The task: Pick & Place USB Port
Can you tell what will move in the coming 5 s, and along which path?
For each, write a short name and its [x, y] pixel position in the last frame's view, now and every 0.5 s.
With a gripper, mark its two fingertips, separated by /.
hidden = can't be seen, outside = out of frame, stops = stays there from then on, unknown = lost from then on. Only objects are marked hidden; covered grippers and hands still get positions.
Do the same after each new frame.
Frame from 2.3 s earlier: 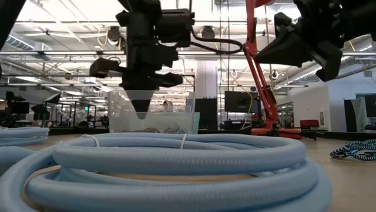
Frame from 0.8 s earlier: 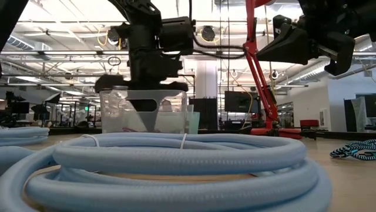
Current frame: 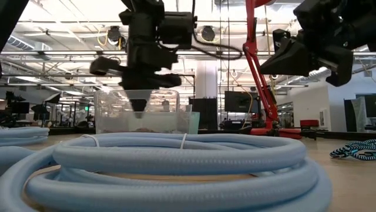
clear plastic bin: [137, 115] [132, 115] [130, 115] [128, 115] [131, 115] [137, 115] [141, 115] stops
pinkish coiled cable: [145, 132] [143, 132] [146, 132] [149, 131] [152, 131] [155, 131] stops
robot's left gripper: [136, 117]/[136, 117] [120, 133]/[120, 133] [137, 138]/[137, 138] [143, 139]/[143, 139] [139, 137]/[139, 137] [144, 119]/[144, 119] [166, 65]/[166, 65] [165, 52]/[165, 52] [176, 48]/[176, 48] [155, 25]/[155, 25] [134, 43]/[134, 43]
robot's right gripper: [260, 69]/[260, 69] [260, 65]/[260, 65] [261, 65]/[261, 65] [261, 65]/[261, 65] [261, 65]/[261, 65] [260, 69]/[260, 69] [264, 69]/[264, 69] [326, 53]/[326, 53] outside outside/[374, 106] outside

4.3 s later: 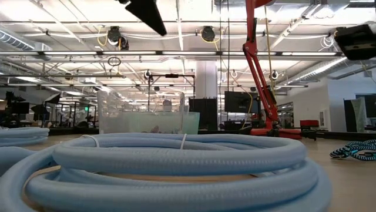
blue and black braided cable: [360, 150] [360, 150] [360, 150] [344, 142] [273, 95] [221, 45] [198, 19] [194, 9] [190, 20] [186, 16] [158, 35]
robot's left gripper: [167, 34]/[167, 34] [135, 40]/[135, 40] [137, 36]/[137, 36] [138, 34]/[138, 34] [135, 32]/[135, 32] [135, 59]/[135, 59] [153, 15]/[152, 14] [175, 7]/outside [186, 12]/[187, 4] [185, 12]/[185, 10] [158, 39]/[159, 37]
robot's right gripper: outside outside/[372, 117] outside outside [276, 107]/[276, 107] [207, 47]/[207, 47] [194, 25]/[194, 25] [188, 13]/[188, 13] [182, 26]/[182, 26] [182, 21]/[182, 22] outside

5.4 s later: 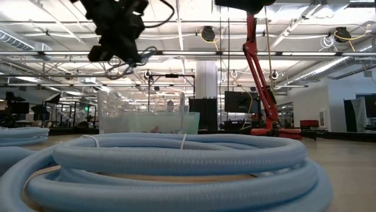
clear plastic bin: [141, 115] [141, 115] [140, 115] [140, 115] [143, 115] [159, 115] [163, 115] [159, 115] [153, 115] [149, 115] [149, 115]
blue and black braided cable: [130, 63] [136, 91] [136, 108] [141, 129] [144, 129] [156, 129] [158, 129] [153, 129] [147, 129] [143, 128] [142, 126]
pinkish coiled cable: [157, 131] [157, 131] [157, 131] [157, 131] [160, 131] [174, 132] [178, 132] [174, 132] [168, 132] [164, 132] [164, 132]
robot's left gripper: [138, 66]/[140, 64] [143, 93]/[145, 91] [132, 99]/[138, 94] [156, 88]/[161, 82] [150, 102]/[150, 102] [162, 119]/[162, 119] [172, 119]/[172, 119] [166, 130]/[166, 130] [156, 129]/[156, 129] [154, 125]/[154, 125] [146, 117]/[146, 117]
robot's right gripper: outside/[216, 1] outside/[216, 4] outside/[216, 4] outside/[216, 4] outside/[216, 4] outside/[216, 4] outside/[216, 5] [216, 2]/[215, 8] stops

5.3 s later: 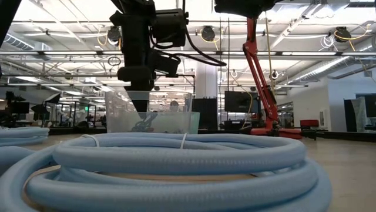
blue and black braided cable: [142, 124] [141, 125] [140, 127] [142, 128] [148, 129] [154, 127] [155, 127] [152, 129] [152, 129] [150, 130] [149, 125]
robot's left gripper: [143, 118]/[143, 118] [136, 119]/[136, 119] [134, 140]/[134, 140] [148, 138]/[148, 138] [156, 137]/[156, 137] [152, 129]/[152, 129] [161, 116]/[160, 117] [151, 119]/[150, 120] [154, 119]/[154, 120] [148, 133]/[147, 136] [147, 132]/[147, 132]

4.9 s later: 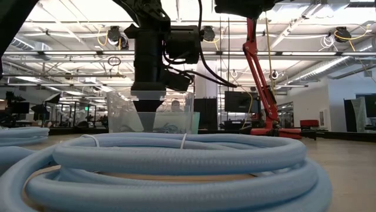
clear plastic bin: [150, 115] [150, 115] [150, 115] [138, 115] [128, 115] stops
blue and black braided cable: [150, 130] [147, 106] [142, 105] [132, 119] [125, 130] [125, 130] stops
pinkish coiled cable: [166, 132] [166, 132] [166, 132] [157, 132] [150, 131] stops
robot's left gripper: [147, 134]/[147, 134] [155, 107]/[156, 107] [144, 108]/[144, 108] [144, 109]/[145, 109] [131, 134]/[131, 134] [133, 131]/[137, 131] [134, 109]/[138, 109] [137, 39]/[139, 36] [135, 59]/[139, 59] [128, 63]/[133, 63] [127, 56]/[131, 56]
robot's right gripper: [216, 2]/[216, 9] [216, 2]/[215, 9] [216, 2]/[216, 9] [216, 3]/[216, 9] [217, 3]/[216, 10] [217, 4]/[216, 10] [217, 4]/[216, 10] [221, 18]/[220, 22] [245, 72]/[251, 74] [223, 107]/[232, 111] [210, 109]/[220, 113]

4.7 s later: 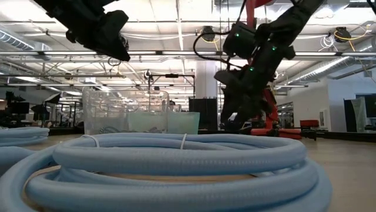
white coiled USB cable: hidden hidden hidden hidden [233, 104] [210, 73] [185, 33] [182, 18] [186, 18] [195, 12] [200, 8]
robot's left gripper: [128, 59]/[132, 59] [127, 56]/[131, 56] [128, 54]/[132, 54] [128, 52]/[132, 52] [127, 52]/[131, 52] [127, 52]/[131, 52] [100, 48]/[100, 48] [83, 26]/[83, 26] outside [169, 33]/[169, 33] [188, 6]/[187, 3]
robot's right gripper: [224, 117]/[233, 121] [212, 113]/[221, 117] [208, 129]/[217, 132] [220, 140]/[221, 140] [230, 121]/[230, 121] [193, 62]/[193, 62] [177, 20]/[177, 20] [173, 6]/[173, 6] [175, 1]/[175, 1] outside outside

